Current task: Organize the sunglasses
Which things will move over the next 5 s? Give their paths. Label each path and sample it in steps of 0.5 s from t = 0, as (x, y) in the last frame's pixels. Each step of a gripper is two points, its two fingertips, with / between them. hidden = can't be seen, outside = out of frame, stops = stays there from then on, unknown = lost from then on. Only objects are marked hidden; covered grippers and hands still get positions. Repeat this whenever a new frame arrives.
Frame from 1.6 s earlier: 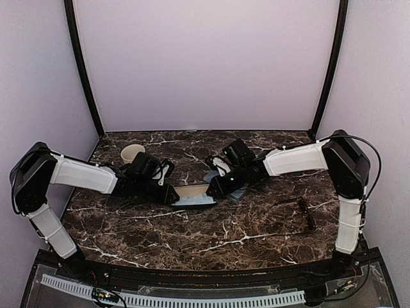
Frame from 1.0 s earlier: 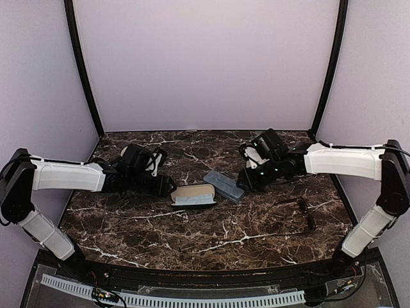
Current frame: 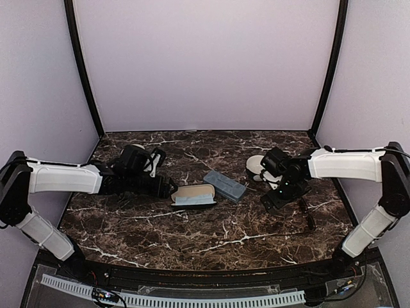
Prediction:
brown sunglasses: (301, 216) (301, 216) (301, 216) (294, 220) (267, 227) (248, 219) (235, 213) stops
robot's left gripper: (161, 185)/(177, 189) (164, 189)/(179, 192) (166, 191)/(181, 194) (166, 192)/(181, 194) (166, 192)/(181, 194) (185, 191)/(199, 197) (208, 197)/(217, 202) (221, 202)/(225, 204) (228, 207)/(237, 214) (219, 195)/(234, 208) (225, 207)/(238, 225)
robot's right gripper: (268, 210)/(289, 196) (269, 210)/(289, 195) (271, 214)/(288, 197) (272, 209)/(281, 200) (272, 206)/(273, 205) (258, 194)/(259, 194) (244, 188)/(245, 187) (242, 187)/(242, 187) stops

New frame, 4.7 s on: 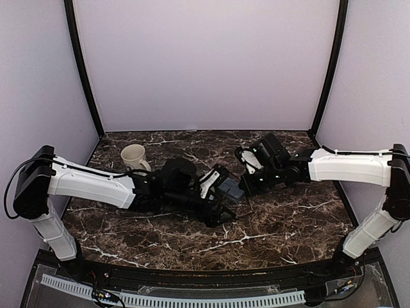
brown sunglasses: (234, 212) (234, 211) (234, 212) (233, 212) (234, 216) (234, 218) (234, 219) (234, 219) (234, 219) (233, 220) (230, 222)
robot's left gripper: (220, 201)/(235, 217) (232, 212)/(243, 232) (233, 218)/(239, 238) (232, 214)/(239, 238) (217, 212)/(228, 238) (211, 211)/(221, 217) (216, 222)/(222, 225) (218, 224)/(220, 225) stops
robot's right gripper: (240, 187)/(240, 186) (240, 187)/(240, 187) (239, 189)/(239, 189) (238, 191)/(239, 190) (241, 195)/(241, 194) (242, 190)/(242, 189) (243, 186)/(244, 186) (244, 187)/(245, 187) (241, 189)/(244, 188) (235, 193)/(241, 190) (226, 206)/(233, 200)

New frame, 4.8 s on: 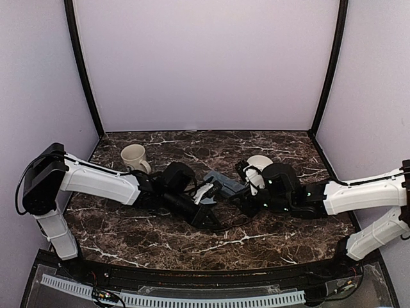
brown sunglasses: (232, 221) (228, 223) (226, 225) (226, 226) (224, 226) (223, 228) (223, 229) (223, 229) (223, 228) (224, 225) (224, 220)
robot's left gripper: (216, 224)/(219, 226) (215, 222)/(218, 223) (214, 223)/(217, 224) (214, 224)/(217, 225) (214, 226)/(217, 227) (214, 229)/(217, 230) (215, 229)/(217, 230) (210, 227)/(217, 230) (205, 217)/(215, 223) (175, 178)/(191, 182) (168, 180)/(183, 181)
robot's right gripper: (230, 200)/(236, 195) (219, 217)/(230, 207) (221, 230)/(235, 212) (224, 236)/(238, 215) (225, 242)/(238, 217) (222, 243)/(232, 220) (226, 239)/(230, 227) (226, 238)/(228, 232) (226, 241)/(228, 236) (224, 233)/(226, 229) (223, 228)/(225, 224)

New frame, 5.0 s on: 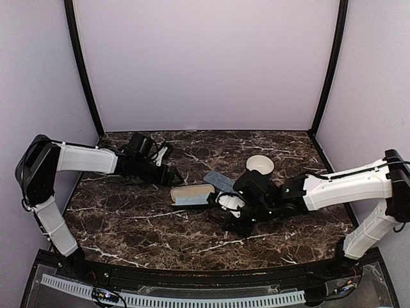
brown sunglasses: (224, 220) (224, 218) (225, 216) (226, 213) (221, 206) (216, 206) (210, 208) (205, 209) (201, 210) (200, 212) (200, 214)
open black glasses case with beige lining: (193, 196) (193, 196) (193, 197) (193, 200) (196, 205) stops
light blue cleaning cloth: (194, 200) (194, 200) (195, 201) (195, 204) (197, 208) stops
robot's left gripper: (168, 180)/(183, 181) (178, 184)/(187, 185) (181, 185)/(188, 189) (186, 191)/(192, 195) (192, 196)/(196, 201) (194, 196)/(197, 204) (197, 193)/(198, 203) stops
robot's right gripper: (223, 228)/(225, 224) (224, 225)/(226, 221) (226, 223)/(228, 219) (226, 219)/(228, 216) (222, 211)/(224, 207) (221, 214)/(222, 209) (213, 212)/(213, 208) (206, 210)/(205, 206) (206, 214)/(205, 210) (205, 217)/(203, 210) (205, 217)/(202, 208)

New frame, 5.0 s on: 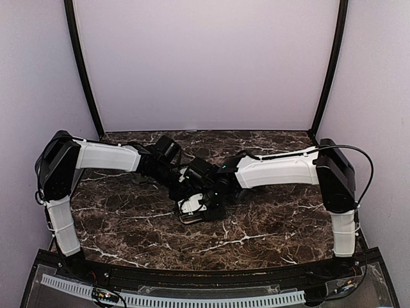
robot's left gripper: (198, 194)/(199, 202) (197, 194)/(199, 202) (197, 194)/(198, 202) (197, 194)/(198, 202) (197, 194)/(198, 202) (197, 194)/(198, 201) (198, 195)/(199, 200) (199, 197)/(200, 200) (199, 193)/(200, 198) (199, 192)/(200, 198) (195, 183)/(200, 191)
robot's right gripper: (205, 217)/(202, 208) (205, 216)/(203, 206) (206, 213)/(204, 203) (204, 209)/(203, 198) (205, 208)/(204, 197) (218, 200)/(222, 187) (222, 200)/(230, 192) (222, 202)/(231, 197) (220, 202)/(229, 199) (219, 203)/(227, 200) (220, 207)/(226, 205)

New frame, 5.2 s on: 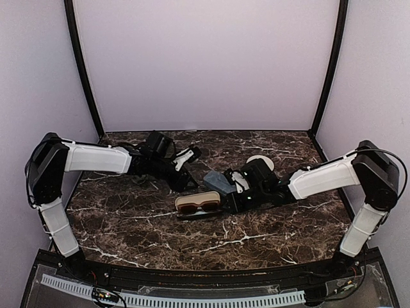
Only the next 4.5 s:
brown sunglasses: (199, 207) (200, 213) (200, 213) (201, 216) stops
open black glasses case with beige lining: (199, 205) (200, 210) (200, 211) stops
robot's left gripper: (190, 177)/(197, 186) (187, 181)/(193, 186) (191, 192)/(196, 195) (197, 201)/(201, 204) (199, 202)/(202, 205) stops
robot's right gripper: (220, 207)/(227, 206) (224, 214)/(230, 213) (222, 216)/(228, 215) (222, 216)/(228, 215) (222, 214)/(228, 212) (219, 212)/(226, 210) (216, 210)/(223, 210) (216, 209)/(221, 210) (217, 210)/(222, 211) (219, 212)/(223, 212)

